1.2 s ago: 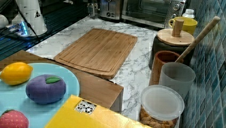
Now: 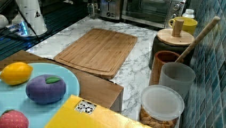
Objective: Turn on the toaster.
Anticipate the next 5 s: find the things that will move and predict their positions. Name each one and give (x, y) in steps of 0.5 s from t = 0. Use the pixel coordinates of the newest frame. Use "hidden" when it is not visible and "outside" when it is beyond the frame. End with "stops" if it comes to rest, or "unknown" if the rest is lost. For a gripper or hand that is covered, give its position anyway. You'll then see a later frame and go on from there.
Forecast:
toaster lever: (108, 1) (108, 1) (108, 1) (108, 1) (108, 1) (108, 1) (108, 1) (108, 1) (108, 1) (108, 3) (108, 6)

